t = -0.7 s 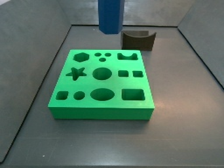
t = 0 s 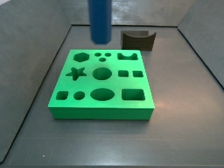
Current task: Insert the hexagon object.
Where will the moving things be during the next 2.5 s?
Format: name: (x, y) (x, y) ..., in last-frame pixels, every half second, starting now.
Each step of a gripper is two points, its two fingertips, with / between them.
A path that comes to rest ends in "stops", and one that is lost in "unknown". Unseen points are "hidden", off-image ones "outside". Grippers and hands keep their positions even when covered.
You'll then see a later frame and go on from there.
blue hexagonal peg: (100, 12) (88, 24) (80, 27) (76, 32) (74, 34) (72, 36)
robot gripper: outside (73, 7)/(98, 10) (67, 14)/(88, 18) (64, 18)/(83, 23) (63, 20)/(80, 26) (61, 21)/(77, 29)

